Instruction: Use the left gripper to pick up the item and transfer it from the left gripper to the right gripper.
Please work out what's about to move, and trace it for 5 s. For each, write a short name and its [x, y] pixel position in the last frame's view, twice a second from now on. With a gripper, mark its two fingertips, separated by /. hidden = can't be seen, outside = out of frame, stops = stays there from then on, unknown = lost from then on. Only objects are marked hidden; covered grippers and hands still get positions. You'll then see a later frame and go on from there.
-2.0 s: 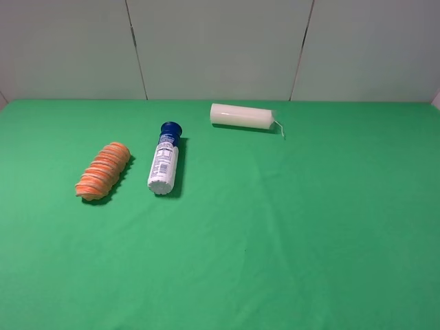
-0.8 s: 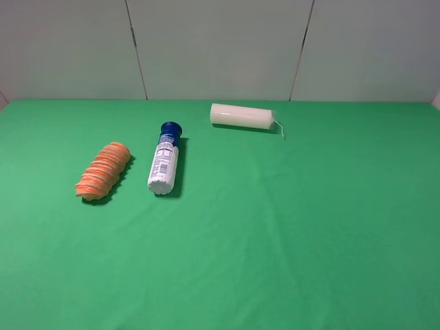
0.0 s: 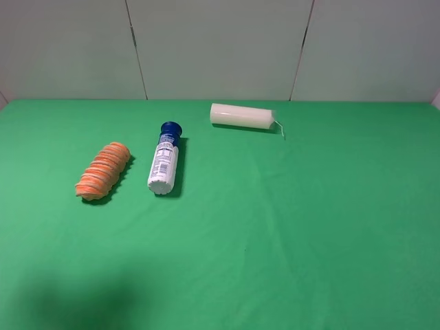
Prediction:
orange striped bread roll: [103, 171] [103, 171] [103, 171] [103, 171] [104, 171] [106, 171] [105, 171] [88, 144] [59, 130] [49, 127] [68, 122]
left gripper: outside [2, 176]/[67, 180] [42, 181]/[98, 184] [70, 186]/[119, 192] [77, 189]/[120, 196] [84, 190]/[110, 196] [85, 190]/[106, 197] [62, 166]/[85, 172] [25, 154]/[51, 163] [12, 150]/[36, 160] [32, 142]/[50, 155]

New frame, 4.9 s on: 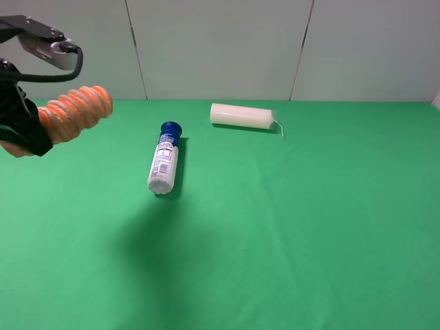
orange striped bread roll: [58, 122] [119, 127] [186, 127] [218, 128] [226, 129] stops
left gripper: [22, 143]/[42, 155] [84, 139]/[93, 154] [154, 134]/[157, 149] [182, 136]/[185, 151] [189, 137]/[192, 153] [190, 135]/[194, 152] [193, 133]/[197, 149] [194, 133]/[198, 150] [202, 135]/[207, 160] [204, 134]/[209, 167] [174, 116]/[183, 161]
right gripper: outside outside [428, 177]/[439, 188] [354, 139]/[373, 151] [306, 114]/[327, 134] [274, 102]/[294, 129] [244, 94]/[260, 125] [241, 99]/[252, 120] [244, 104]/[252, 119] [245, 107]/[252, 118] [245, 107]/[252, 118]

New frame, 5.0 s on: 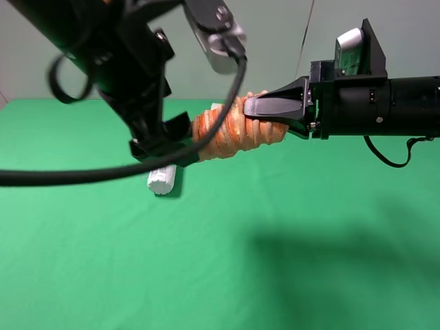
orange striped bread roll: [229, 129] [229, 129] [229, 129] [233, 131] [235, 132] [239, 138] [245, 155] [278, 138] [297, 148] [299, 170] [302, 191]
left gripper: [184, 120]/[190, 163] [60, 63]/[93, 143] outside outside outside outside outside outside outside outside outside
right gripper: [245, 107]/[252, 118] [245, 107]/[252, 118] [245, 107]/[252, 118] [248, 110]/[255, 119] [250, 111]/[256, 120] [252, 117]/[258, 126] [256, 133]/[263, 140] [281, 118]/[291, 121] [299, 127]/[310, 130] [300, 150]/[313, 152] [306, 173]/[320, 174]

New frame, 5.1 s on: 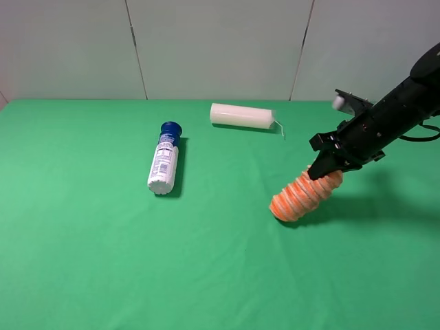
orange striped bread roll: [305, 192] [307, 196] [308, 201] stops
right gripper: [310, 175]/[324, 175] [311, 177]/[336, 177] [307, 176]/[346, 176] [309, 163]/[349, 164] [347, 123]/[398, 122] [430, 101]/[438, 104] outside outside outside outside outside

